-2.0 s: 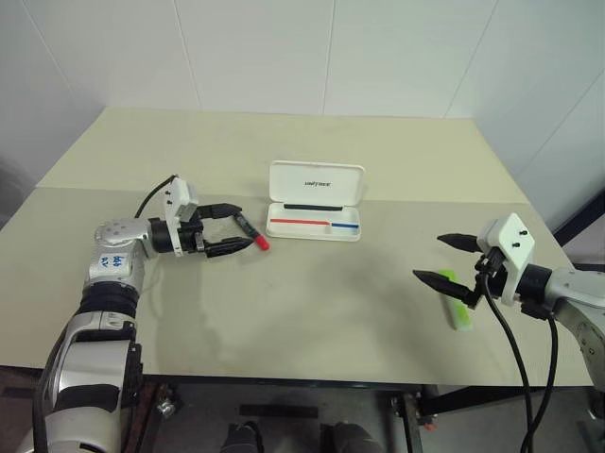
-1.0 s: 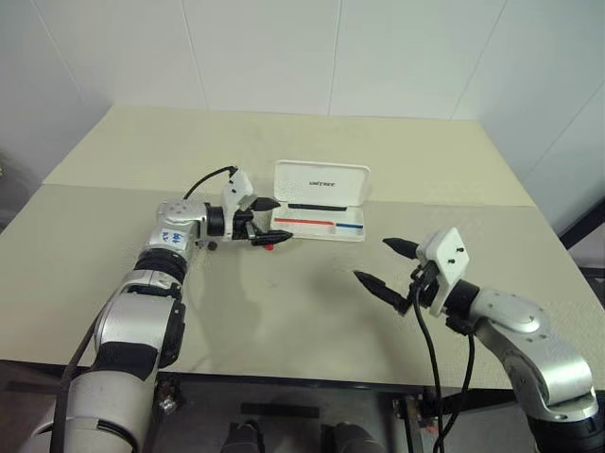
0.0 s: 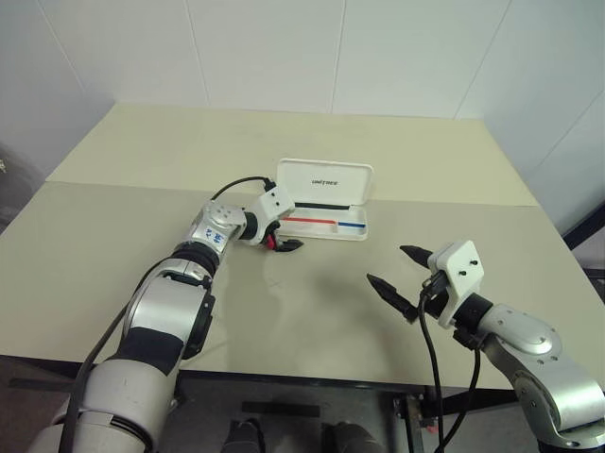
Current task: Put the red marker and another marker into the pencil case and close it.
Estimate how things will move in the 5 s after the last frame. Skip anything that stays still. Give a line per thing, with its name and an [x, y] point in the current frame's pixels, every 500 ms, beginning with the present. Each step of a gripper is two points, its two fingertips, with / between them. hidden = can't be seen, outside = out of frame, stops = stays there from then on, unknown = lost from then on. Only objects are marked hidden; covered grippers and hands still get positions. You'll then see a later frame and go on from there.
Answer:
white pencil case: [322, 200] [322, 196] [308, 191] [308, 191] [308, 191] [308, 191] [308, 191] [307, 191] [305, 192] [302, 187] [305, 182]
left gripper: [292, 214]/[304, 244] [293, 221]/[298, 230] [293, 219]/[297, 224] [300, 215]/[307, 229] [307, 212]/[317, 234] [308, 211]/[320, 238] [300, 214]/[313, 239] [295, 219]/[305, 238] [294, 225]/[299, 231] [296, 222]/[300, 228] [299, 219]/[303, 225]

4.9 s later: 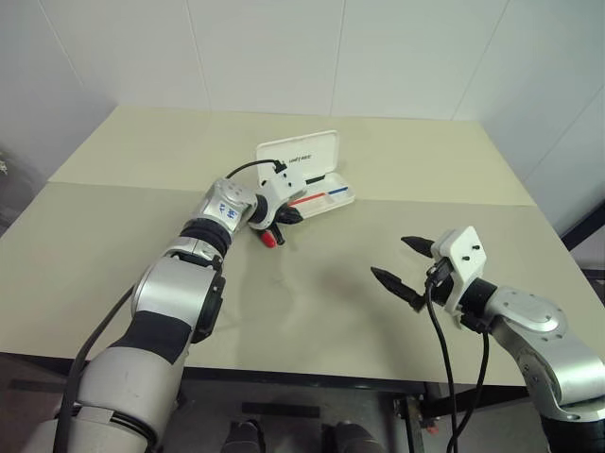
white pencil case: [303, 177] [310, 199] [316, 221] [317, 241] [316, 258] [319, 267] stops
left gripper: [300, 214]/[303, 220] [297, 238]/[301, 244] [295, 261]/[298, 268] [291, 281]/[294, 288] [289, 297]/[292, 304] [291, 305]/[293, 311] [287, 304]/[288, 316] [283, 303]/[281, 325] [279, 285]/[274, 325] [248, 258]/[253, 296] [211, 230]/[228, 261]
right gripper: [401, 238]/[371, 268] [409, 242]/[386, 277] [417, 246]/[401, 286] stops

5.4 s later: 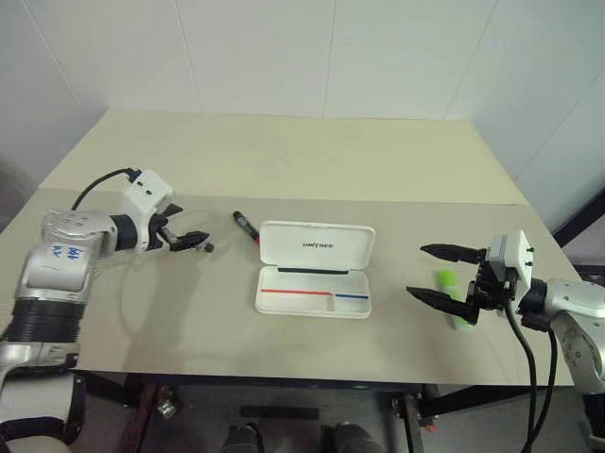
black marker with red cap: [251, 230] [251, 230] [251, 230] [251, 230] [251, 230] [238, 234] [235, 225] [231, 184] [240, 165] [270, 206] [301, 248]
left gripper: [183, 209]/[210, 235] [207, 208]/[237, 216] [222, 210]/[250, 213] [231, 216]/[258, 216] [238, 222]/[259, 220] [233, 227]/[245, 226] [233, 215]/[242, 217] [238, 168]/[247, 173] [257, 147]/[266, 156] [290, 193]/[298, 203] [324, 240]/[330, 250]
right gripper: [420, 248]/[406, 288] [414, 233]/[401, 274] [411, 230]/[398, 271] [411, 232]/[397, 273] [411, 234]/[396, 274] [411, 234]/[397, 274] [412, 234]/[397, 273] [415, 236]/[403, 277] [419, 237]/[411, 283] [418, 241]/[409, 286] [417, 245]/[407, 289]

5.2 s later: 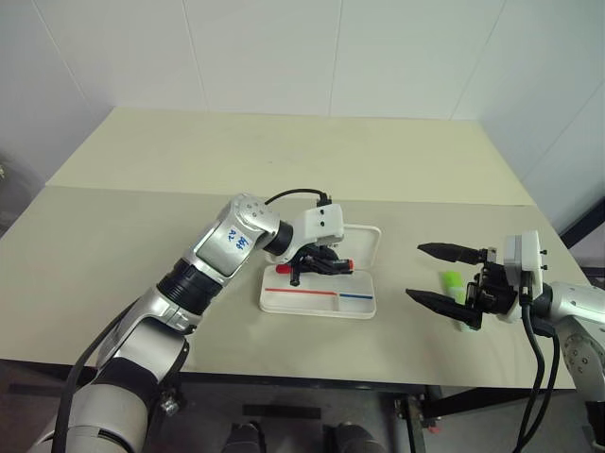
green highlighter: [461, 302] [461, 302] [461, 302] [461, 302] [459, 301] [456, 299] [454, 298] [451, 289] [425, 268] [373, 265] [329, 286]
left gripper: [339, 261]/[345, 272] [345, 263]/[349, 278] [351, 248]/[354, 284] [344, 246]/[348, 287] [323, 238]/[329, 282] [306, 243]/[314, 285] [301, 249]/[309, 292] [298, 252]/[305, 295] [290, 248]/[297, 290] [273, 242]/[282, 283] [263, 244]/[272, 285]
right gripper: [417, 247]/[406, 291] [418, 246]/[404, 289] [421, 250]/[404, 290] [437, 253]/[408, 281] [460, 265]/[421, 280] [473, 276]/[432, 281] [468, 284]/[426, 286] [459, 280]/[430, 282] [427, 259]/[410, 266] [366, 252]/[356, 268] [321, 273]/[315, 293]

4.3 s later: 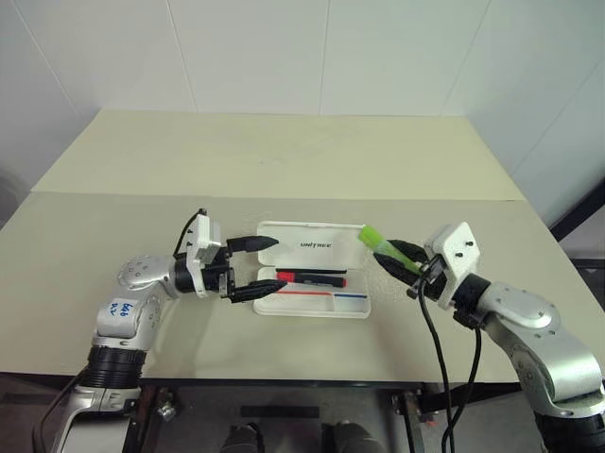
green highlighter: [390, 253] [346, 282] [304, 291] [295, 295] [294, 302] stops
left gripper: [279, 242]/[287, 282] [265, 243]/[274, 284] [260, 245]/[268, 286] [255, 252]/[262, 293] [251, 251]/[257, 292] [249, 247]/[257, 287] [212, 232]/[236, 262] [185, 228]/[209, 256] [170, 230]/[196, 256] [169, 237]/[199, 255] [179, 227]/[201, 253]
right gripper: [387, 241]/[373, 254] [336, 269]/[329, 289] [299, 278]/[294, 299] [286, 284]/[284, 304] [287, 282]/[284, 310] [285, 263]/[283, 310] [324, 259]/[315, 303] [335, 255]/[324, 298] [338, 254]/[326, 295] stops

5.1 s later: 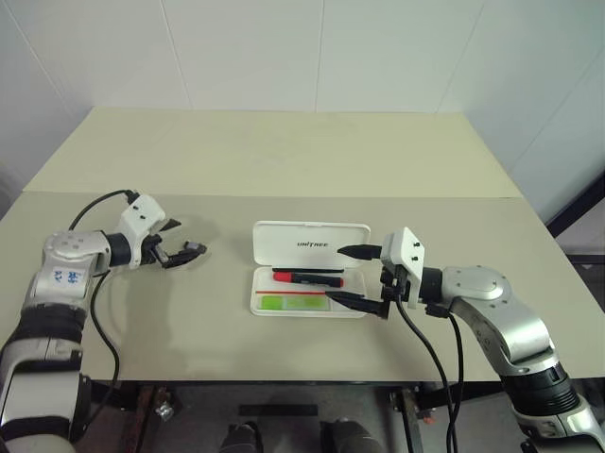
small grey and black eraser: [196, 247] [198, 245] [198, 245] [199, 245] [199, 244] [227, 230] [264, 214] [306, 219] [334, 260] [354, 293] [354, 302]
left gripper: [181, 224]/[201, 252] [194, 228]/[203, 259] [191, 229]/[199, 260] [198, 231]/[203, 258] [200, 237]/[202, 250] [229, 226]/[229, 236] [265, 209]/[264, 220] [305, 213]/[304, 226] [334, 255]/[334, 266] [355, 288]/[356, 297] [358, 281]/[358, 314]
right gripper: [337, 250]/[324, 293] [337, 248]/[324, 290] [337, 247]/[324, 288] [339, 246]/[325, 286] [342, 246]/[327, 286] [360, 249]/[347, 290] [381, 252]/[371, 296] [396, 254]/[387, 298] [399, 257]/[387, 300] [402, 261]/[387, 302] [404, 261]/[388, 302]

